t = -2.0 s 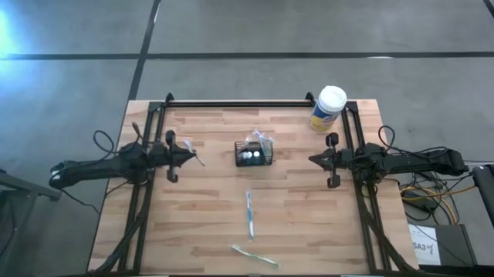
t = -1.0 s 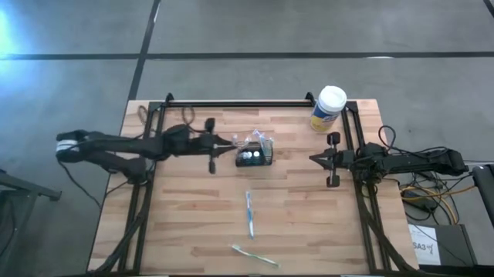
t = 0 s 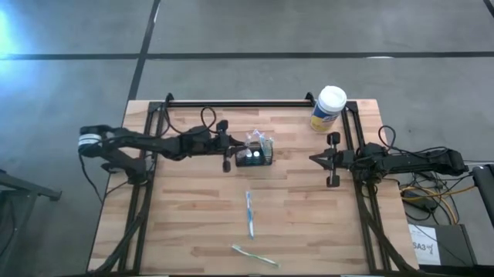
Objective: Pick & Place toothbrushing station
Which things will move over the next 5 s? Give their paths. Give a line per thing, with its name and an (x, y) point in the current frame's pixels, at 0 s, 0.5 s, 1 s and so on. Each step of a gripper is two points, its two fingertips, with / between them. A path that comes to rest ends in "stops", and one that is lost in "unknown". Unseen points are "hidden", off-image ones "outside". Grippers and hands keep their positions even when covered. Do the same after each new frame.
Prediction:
robot's left gripper: (248, 143)/(249, 144) (242, 148)/(242, 149) (243, 149)/(243, 150) (242, 148)/(243, 150) (242, 142)/(244, 152) (240, 137)/(243, 151) (213, 139)/(214, 144) (205, 147)/(205, 147) (205, 152)/(205, 152) (206, 156)/(206, 156) (206, 162)/(206, 163)

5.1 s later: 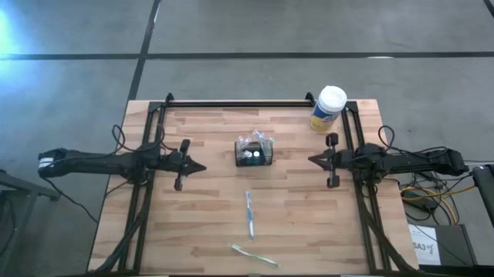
blue toothbrush: (249, 215) (249, 215) (249, 215) (249, 215) (249, 215) (250, 215) (253, 213) (262, 205) (276, 190) (290, 176) (309, 172)
robot's right gripper: (309, 158)/(309, 158) (307, 161)/(307, 161) (297, 174)/(297, 174) (268, 189)/(268, 189) (252, 203)/(255, 198) (247, 215)/(255, 206) (251, 216)/(256, 209) (258, 209)/(258, 208) (269, 186)/(269, 185) (287, 180)/(287, 179) (306, 179)/(306, 178)

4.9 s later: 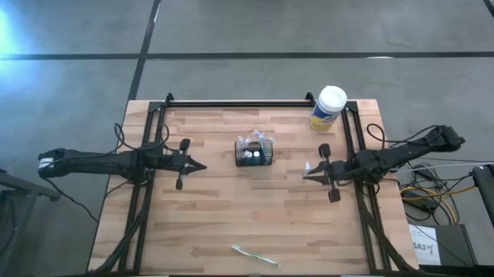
blue toothbrush: (306, 172) (319, 172) (323, 161) (283, 145) (271, 140) (265, 139) (266, 145) stops
robot's right gripper: (303, 178)/(303, 177) (316, 176)/(315, 175) (319, 165)/(319, 164) (282, 147)/(283, 146) (263, 138)/(263, 137) (265, 140)/(265, 139) (262, 145)/(262, 144) (263, 152)/(264, 151) (263, 153)/(264, 151) (265, 153)/(269, 145) (273, 156)/(275, 148)

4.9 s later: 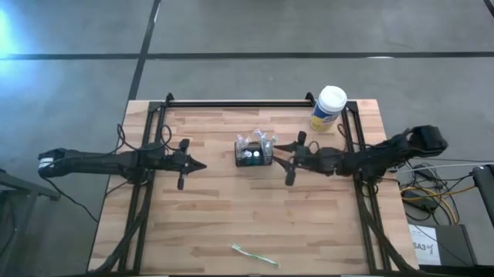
green toothbrush: (255, 256) (255, 256) (255, 256) (255, 256) (255, 256) (255, 256) (255, 256) (255, 256) (255, 256) (255, 252) (242, 228)
robot's left gripper: (206, 165)/(206, 166) (206, 160)/(206, 161) (201, 166)/(201, 166) (199, 166)/(199, 166) (200, 167)/(200, 167) (201, 167)/(200, 168) (201, 169)/(201, 169) (201, 170)/(201, 170) (201, 172)/(201, 173) (201, 172)/(201, 173) (200, 177)/(200, 177)
robot's right gripper: (270, 155)/(273, 146) (297, 153)/(297, 153) (310, 158)/(310, 158) (312, 159)/(312, 159) (306, 165)/(306, 165) (278, 196)/(278, 195) (253, 241)/(253, 241) (242, 264)/(244, 254) (247, 259)/(251, 249) (251, 251)/(253, 246) (244, 227)/(244, 226)

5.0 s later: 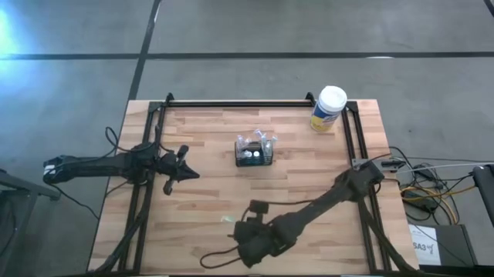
green toothbrush: (242, 228) (252, 207) (286, 172) (282, 167) (250, 169) (225, 169) (223, 164) (221, 160) (217, 160) (200, 157) (186, 155)
robot's left gripper: (200, 177)/(200, 177) (200, 176)/(200, 176) (200, 173)/(200, 173) (205, 164)/(205, 164) (211, 156)/(210, 160) (216, 153)/(213, 166) (220, 156)/(216, 169) (223, 156)/(221, 164) (221, 160)/(221, 161) (200, 156)/(200, 157) (183, 154)/(183, 155)
robot's right gripper: (244, 227)/(244, 226) (249, 209)/(249, 208) (281, 175)/(281, 174) (280, 169)/(280, 169) (243, 172)/(243, 171) (223, 171)/(223, 170) (220, 164)/(220, 163) (220, 162)/(220, 162) (220, 164)/(221, 160) (249, 163)/(249, 154) (300, 154)/(300, 153)

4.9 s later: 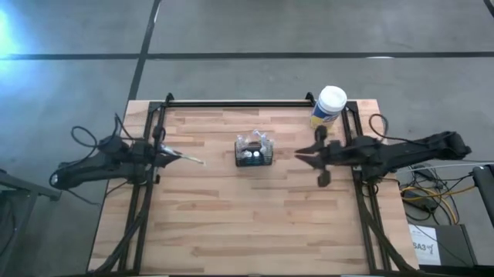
green toothbrush: (183, 156) (197, 152) (211, 147) (225, 148) (238, 148) (241, 149) (239, 152) stops
robot's left gripper: (184, 154)/(184, 155) (189, 154)/(189, 155) (213, 146)/(213, 147) (241, 137)/(241, 138) (247, 147)/(247, 147) (247, 150)/(247, 150) (245, 149)/(246, 157) (240, 139)/(241, 153) (215, 140)/(214, 154) (200, 149)/(200, 149) (192, 149)/(192, 149)
robot's right gripper: (293, 156)/(293, 153) (317, 154)/(317, 154) (315, 154)/(315, 154) (312, 155)/(312, 155) (312, 156)/(312, 156) (312, 156)/(312, 156) (311, 156)/(311, 156) (311, 156)/(311, 156) (311, 156)/(311, 156) (312, 151)/(312, 151) (316, 150)/(316, 150)

